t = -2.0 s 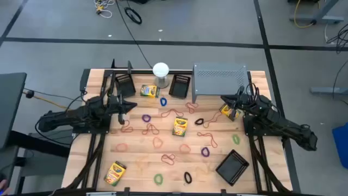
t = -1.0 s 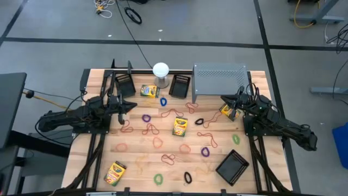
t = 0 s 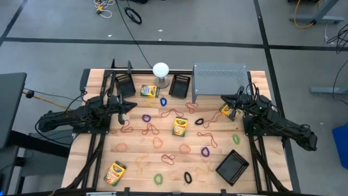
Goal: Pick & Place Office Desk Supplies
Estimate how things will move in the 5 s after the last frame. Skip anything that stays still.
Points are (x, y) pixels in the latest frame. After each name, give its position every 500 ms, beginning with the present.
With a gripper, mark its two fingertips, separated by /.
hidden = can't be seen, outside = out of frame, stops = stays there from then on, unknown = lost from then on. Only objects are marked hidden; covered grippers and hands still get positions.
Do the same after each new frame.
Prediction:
black plastic basket: (232, 167) (232, 167) (232, 167) (232, 167) (232, 167) (232, 167) (232, 167) (232, 167) (232, 167) (232, 167) (228, 157)
robot's right gripper: (221, 97)/(221, 96) (221, 97)/(221, 96) (221, 95)/(222, 94) (223, 96)/(223, 95) (220, 96)/(220, 96) (207, 111)/(207, 111) (205, 139)/(205, 139) (219, 167)/(220, 165) (219, 179)/(223, 174) (219, 176)/(222, 173) (218, 173)/(218, 172)

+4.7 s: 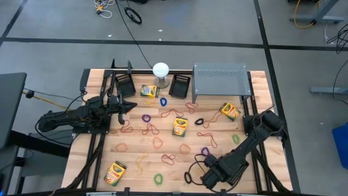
black plastic basket: (232, 168) (225, 150) (218, 133) (211, 126) (211, 125) (210, 125) (208, 117) (213, 95) (230, 78) (240, 76) (242, 73)
robot's right gripper: (218, 175)/(220, 172) (219, 171)/(219, 171) (208, 140)/(209, 139) (205, 135)/(206, 133) (210, 138)/(213, 132) (210, 137)/(212, 132) (207, 132)/(207, 131) (208, 103)/(208, 103) (232, 91)/(232, 90) (241, 87)/(241, 86) (242, 84)/(242, 84)

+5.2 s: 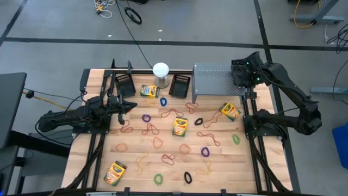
robot's right gripper: (242, 84)/(242, 84) (242, 87)/(242, 87) (243, 86)/(243, 86) (243, 86)/(243, 85) (243, 86)/(243, 85) (244, 87)/(244, 84) (244, 88)/(245, 83) (242, 81)/(244, 78) (231, 69)/(232, 69) (230, 66)/(230, 66) (230, 64)/(230, 64)

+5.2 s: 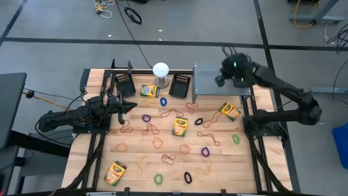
black plastic basket: (179, 86) (179, 86) (179, 86) (179, 86) (179, 86) (179, 86) (176, 86) (176, 109) (180, 117) (181, 119) (182, 120)
robot's left gripper: (137, 104)/(137, 104) (136, 103)/(136, 103) (140, 106)/(140, 107) (152, 104)/(152, 104) (167, 102)/(168, 104) (174, 94)/(174, 99) (171, 97)/(171, 97) (166, 118)/(166, 118) (175, 130)/(175, 130) (178, 133)/(178, 134) (176, 130)/(177, 136)
robot's right gripper: (218, 71)/(218, 71) (199, 98)/(199, 98) (197, 106)/(197, 106) (197, 107)/(197, 106) (197, 108)/(197, 108) (197, 109)/(197, 109) (197, 110)/(197, 110) stops

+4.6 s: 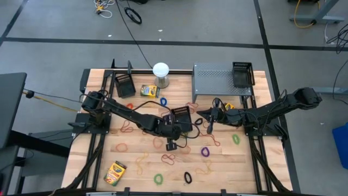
black plastic basket: (182, 119) (182, 120) (182, 121) (182, 121) (182, 121) (182, 121) (187, 116) (206, 87) (219, 78) (222, 77) (224, 76)
robot's left gripper: (178, 133)/(178, 134) (175, 127)/(175, 133) (166, 126)/(166, 128) (155, 115)/(155, 117) stops
robot's right gripper: (197, 112)/(197, 112) (197, 113)/(197, 112) (194, 112)/(194, 112) (184, 122)/(185, 120) (182, 136)/(183, 130) (181, 134)/(182, 131) (184, 133)/(184, 133) (209, 96)/(209, 95) (218, 88)/(218, 88) (222, 87)/(222, 87) (224, 86)/(224, 85)

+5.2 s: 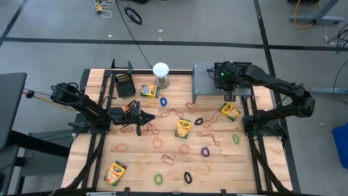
robot's left gripper: (155, 116)/(155, 118) (155, 116)/(155, 118) (155, 116)/(155, 118) (155, 116)/(155, 118) (155, 116)/(155, 118) (155, 116)/(155, 118) (155, 116)/(155, 118) (155, 116)/(155, 117) (155, 109)/(155, 109) (150, 105)/(151, 106) (136, 100)/(137, 101)
robot's right gripper: (224, 86)/(224, 85) (225, 86)/(225, 83) (224, 83)/(224, 80) (230, 73)/(231, 73) (227, 76)/(227, 76) (230, 76)/(231, 76) (231, 76)/(232, 76) (223, 76)/(223, 76) (192, 99)/(192, 99) (189, 114)/(189, 113) (191, 114)/(191, 114)

